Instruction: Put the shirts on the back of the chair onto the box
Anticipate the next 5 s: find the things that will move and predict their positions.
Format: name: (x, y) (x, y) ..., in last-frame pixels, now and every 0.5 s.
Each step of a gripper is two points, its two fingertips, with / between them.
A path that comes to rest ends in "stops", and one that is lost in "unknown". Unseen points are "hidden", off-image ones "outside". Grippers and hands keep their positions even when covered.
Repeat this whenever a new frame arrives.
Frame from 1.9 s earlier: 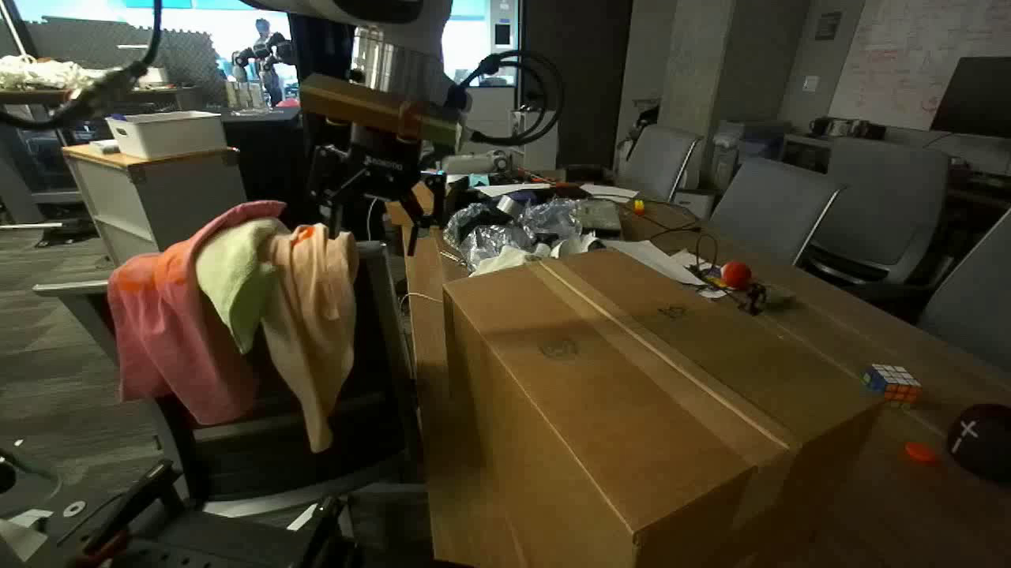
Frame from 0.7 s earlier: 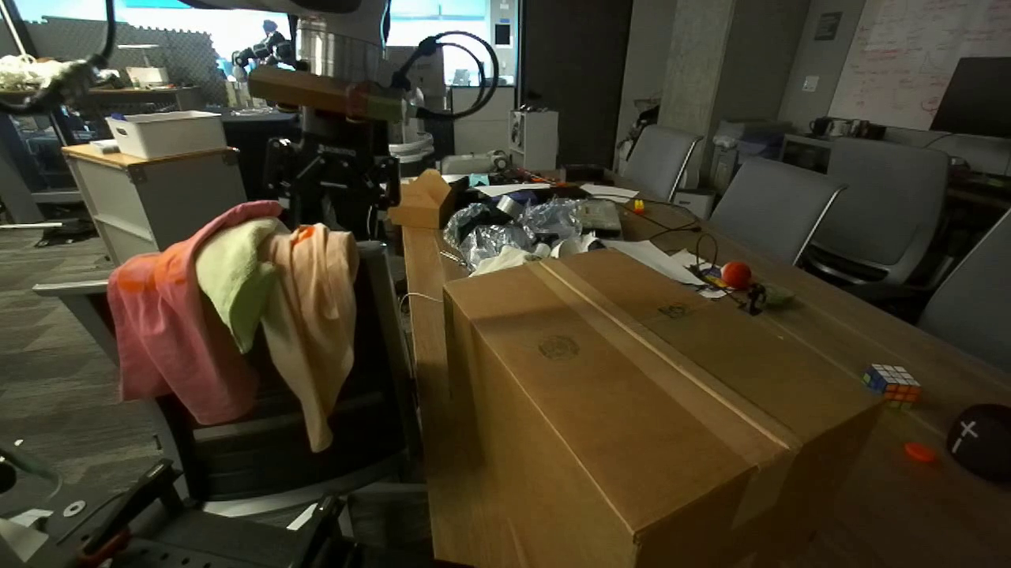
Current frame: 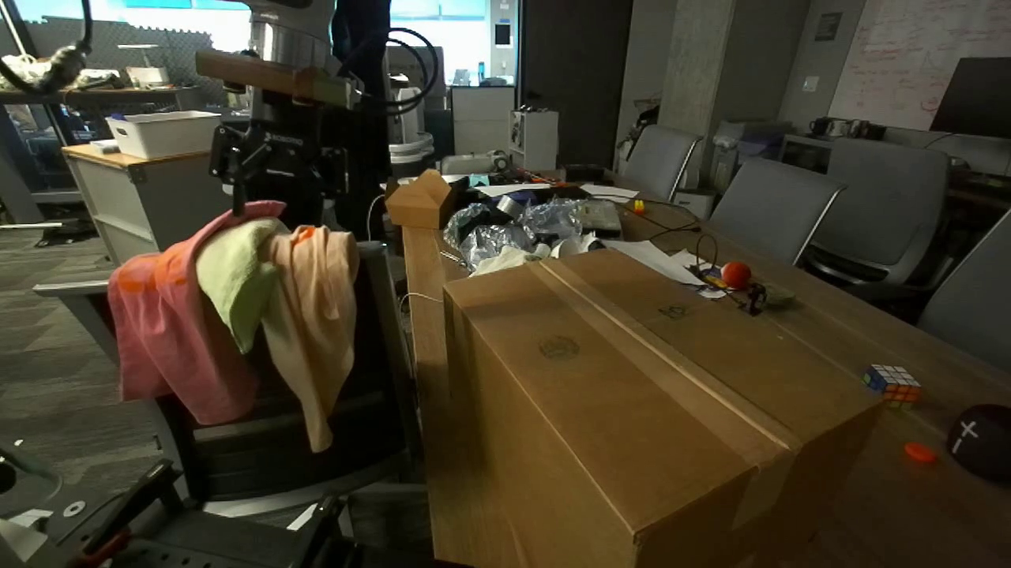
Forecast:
pink shirt: (183, 312) (183, 312) (183, 312) (183, 312) (183, 312) (188, 310) (212, 299) (233, 290) (248, 274) (259, 246) (271, 212)
light green shirt: (243, 278) (243, 278) (243, 278) (243, 277) (243, 276) (250, 268) (276, 254) (300, 242) (324, 219) (341, 183) (350, 145)
gripper: (318, 227)/(244, 218) (278, 229)/(207, 215) (260, 233)/(195, 220) (257, 238)/(209, 228) (245, 237)/(234, 236) (247, 228)/(243, 227) (281, 208)/(277, 207) (306, 192)/(302, 191) (312, 169)/(308, 168) (315, 125)/(311, 124) (314, 78)/(310, 77)

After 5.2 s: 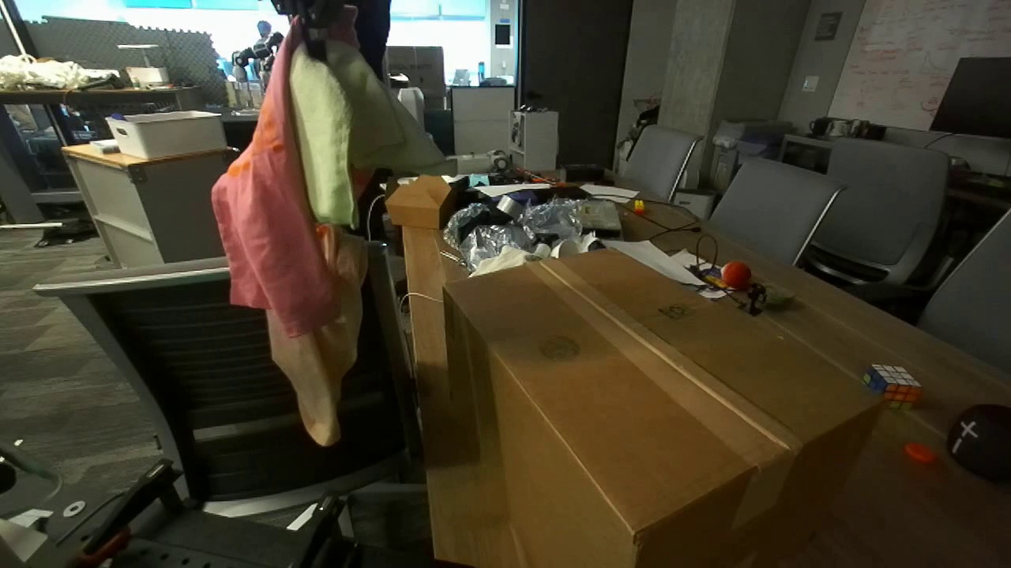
pink shirt: (276, 199) (325, 205) (461, 202) (519, 184) (541, 182) (547, 229) (552, 285) (553, 300) stops
light green shirt: (354, 129) (406, 117) (529, 104) (605, 95) (639, 97) (627, 186) (608, 287) (603, 314) stops
gripper: (320, 63)/(316, 62) (375, 52)/(372, 52) (494, 41)/(490, 42) (572, 27)/(567, 28) (605, 27)/(601, 27) (622, 30)/(618, 31) (635, 32)/(602, 35) (595, 51)/(530, 54) (499, 87)/(437, 88) (409, 134)/(349, 130) (348, 204)/(288, 197)

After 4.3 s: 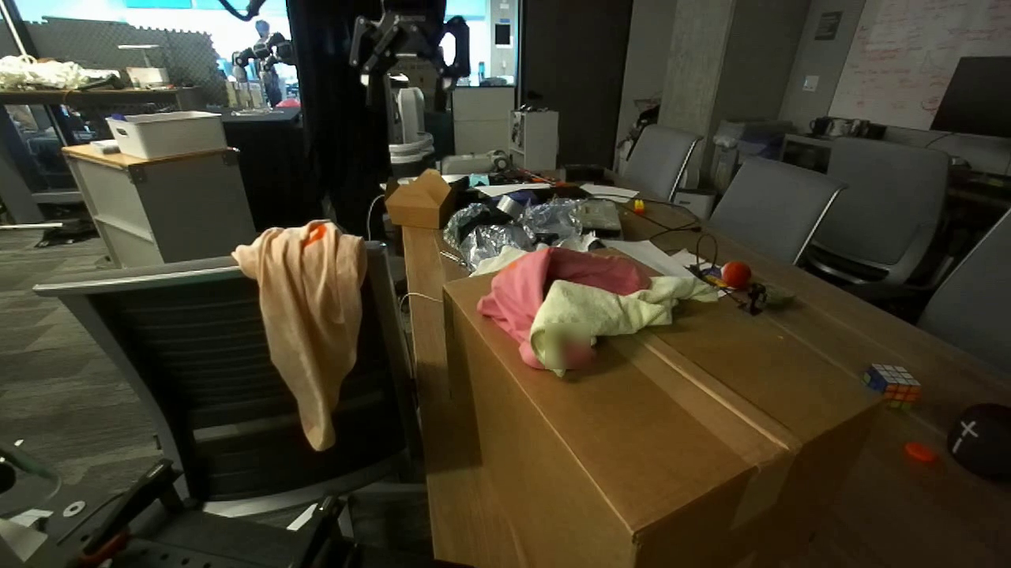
peach shirt: (310, 311) (310, 311) (310, 311) (310, 311) (307, 312) (304, 317) (317, 311) (339, 291) (407, 251) (474, 212) (534, 180)
gripper: (438, 114)/(377, 111) (362, 183)/(302, 177) (339, 231)/(280, 223) (338, 248)/(280, 239) (338, 251)/(281, 242) (323, 256)/(296, 251) (314, 251)/(305, 250) (337, 224)/(327, 222) (385, 170)/(376, 169) (468, 130)/(459, 129) (549, 96)/(541, 93)

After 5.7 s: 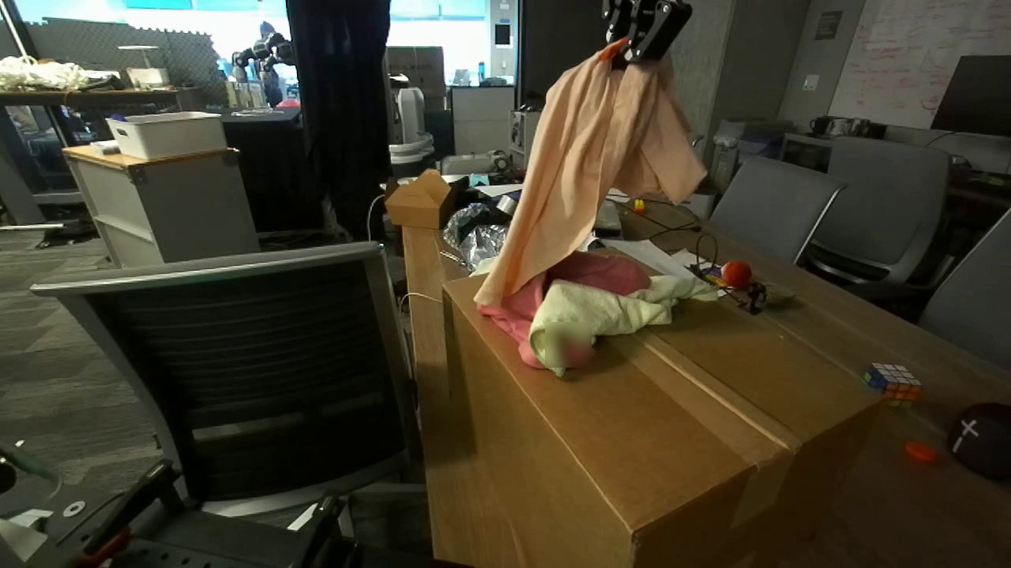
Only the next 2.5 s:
peach shirt: (597, 161) (597, 223) (594, 240) (591, 255) (589, 265) (589, 265)
gripper: (615, 79)/(610, 73) (628, 94)/(618, 80) (633, 97)/(602, 65) (584, 138)/(536, 113) (567, 179)/(495, 162) (546, 195)/(468, 179)

